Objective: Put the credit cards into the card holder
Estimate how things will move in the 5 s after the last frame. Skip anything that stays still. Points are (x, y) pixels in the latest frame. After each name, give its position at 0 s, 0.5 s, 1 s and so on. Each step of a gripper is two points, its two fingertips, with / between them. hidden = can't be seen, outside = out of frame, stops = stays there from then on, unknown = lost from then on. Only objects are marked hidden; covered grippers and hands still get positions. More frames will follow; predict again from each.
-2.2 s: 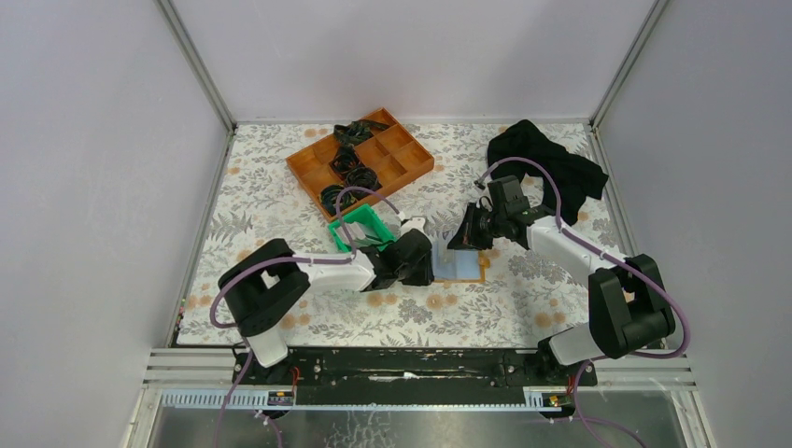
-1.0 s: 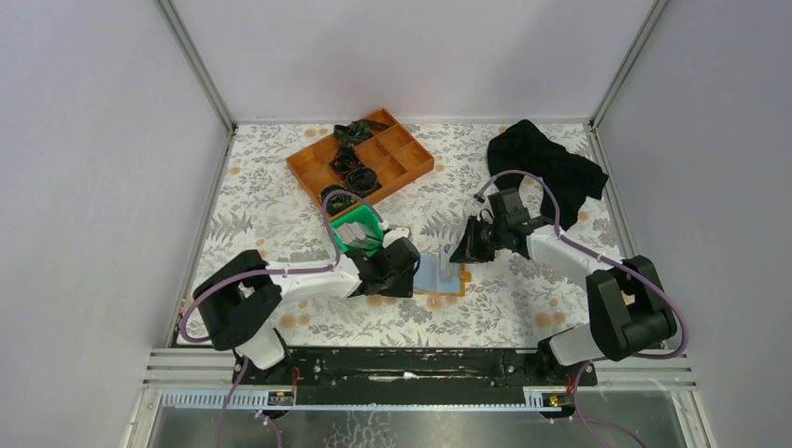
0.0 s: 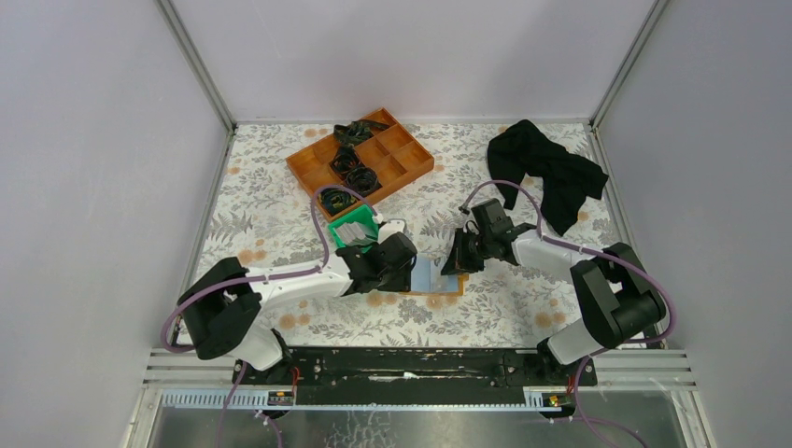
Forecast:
orange card holder with blue sleeves: (436, 275) (441, 274) (447, 272) (447, 272) stops
robot's left gripper: (395, 281)/(410, 282) (393, 285)/(408, 287) (396, 282)/(411, 284) (400, 274)/(415, 276) (401, 273)/(409, 274) (410, 272)/(417, 273) stops
robot's right gripper: (443, 272)/(443, 272) (451, 270)/(451, 270) (458, 268)/(458, 268) (460, 268)/(460, 268) (460, 269)/(460, 269) (459, 267)/(459, 267) (457, 270)/(457, 270) stops

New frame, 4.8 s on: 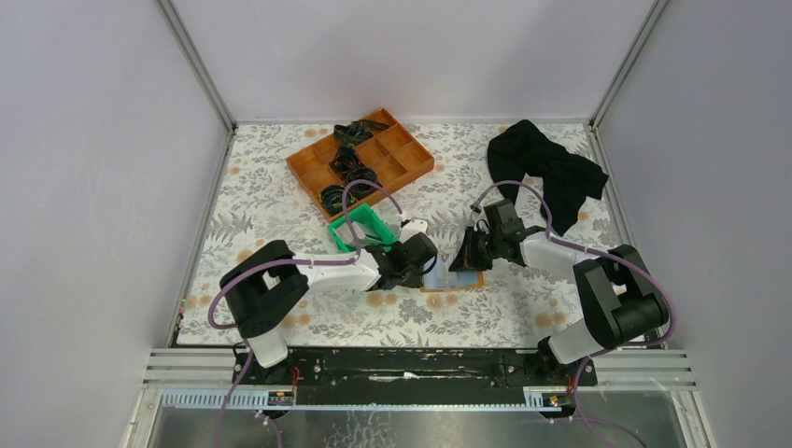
orange card holder with blue sleeves: (453, 272) (454, 272) (457, 273) (460, 275) (463, 276) (463, 276) (463, 276) (464, 276) (468, 275) stops
robot's left gripper: (413, 276)/(420, 278) (415, 276)/(422, 277) (416, 276)/(423, 277) (420, 275)/(427, 276) (421, 275)/(428, 277) (422, 275)/(428, 277) (423, 275)/(430, 277) (425, 275)/(431, 277) stops
robot's right gripper: (451, 269)/(451, 269) (452, 271)/(452, 271) (452, 275)/(456, 276) (455, 276)/(464, 277) (462, 271)/(466, 272) (468, 274)/(468, 274) (469, 282)/(469, 282) (467, 281)/(467, 281) (470, 268)/(470, 268) (475, 274)/(475, 274) (472, 287)/(472, 287)

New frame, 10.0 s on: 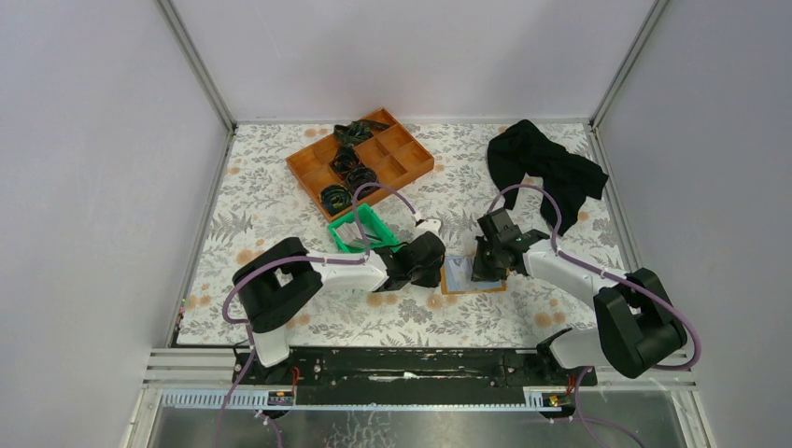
robot's right gripper: (474, 278)/(474, 278) (481, 275)/(481, 275) (481, 277)/(481, 277) (480, 278)/(480, 278) (479, 279)/(479, 279) (481, 276)/(481, 276) (482, 277)/(482, 277) (475, 287)/(475, 287) (475, 294)/(475, 294) (472, 293)/(472, 293) (469, 286)/(469, 286)

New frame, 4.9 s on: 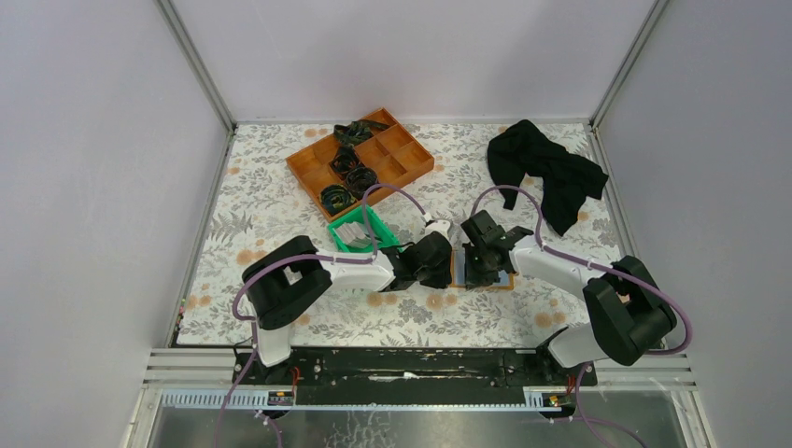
robot's right gripper: (468, 286)/(468, 286) (477, 278)/(477, 278) (487, 271)/(487, 271) (488, 272)/(488, 272) (488, 274)/(488, 274) (486, 275)/(486, 275) (483, 277)/(483, 277) (481, 272)/(481, 272) (481, 274)/(481, 274) (481, 276)/(481, 276) (478, 270)/(479, 270)

